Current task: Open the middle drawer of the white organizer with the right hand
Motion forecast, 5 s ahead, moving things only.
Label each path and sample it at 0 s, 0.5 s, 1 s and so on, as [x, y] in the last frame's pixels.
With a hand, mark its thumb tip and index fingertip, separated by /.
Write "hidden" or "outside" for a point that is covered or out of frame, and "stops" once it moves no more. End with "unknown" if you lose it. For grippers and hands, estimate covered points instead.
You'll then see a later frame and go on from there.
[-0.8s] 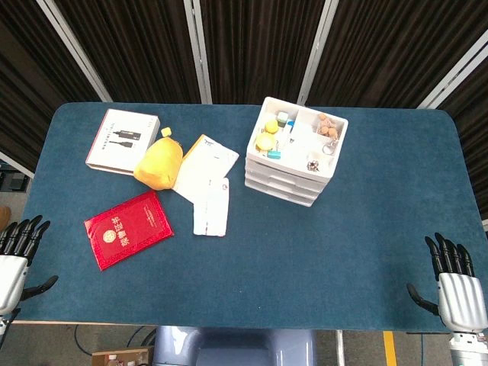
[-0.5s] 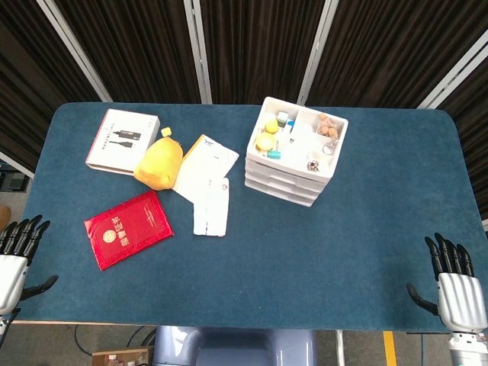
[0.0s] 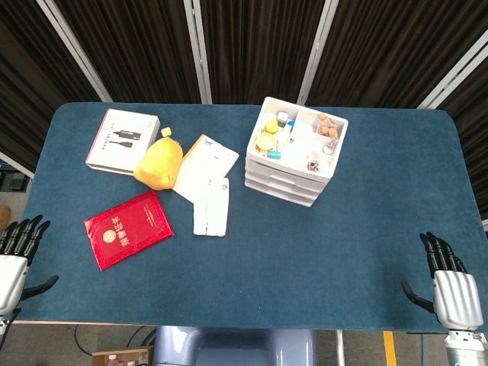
translucent plastic drawer: [282, 181] [282, 181] [282, 181] [282, 181] [282, 181] [282, 181] [281, 181] [276, 186] [271, 192] stops
left robot hand: [59, 277]/[50, 221] [58, 276]/[48, 221] [56, 274]/[44, 218] stops
right robot hand: [403, 281]/[421, 234] [353, 258]/[354, 220] [303, 236]/[300, 204] [276, 222]/[278, 193] [271, 212]/[276, 187] [270, 204]/[273, 182] [269, 201]/[268, 182] [263, 207]/[262, 188] [258, 221]/[259, 199] [262, 230]/[266, 203] [279, 222]/[279, 196]

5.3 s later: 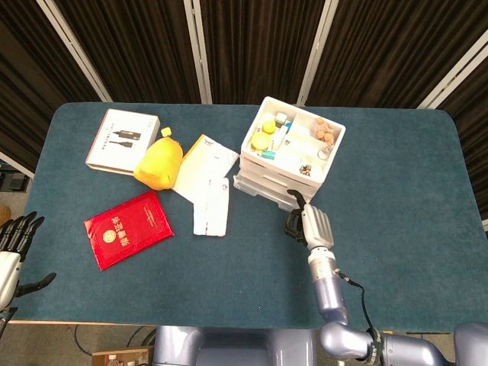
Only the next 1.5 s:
right robot hand: [292, 212]/[287, 191] [293, 213]/[285, 204] [287, 230]/[280, 220] [276, 246]/[289, 204]

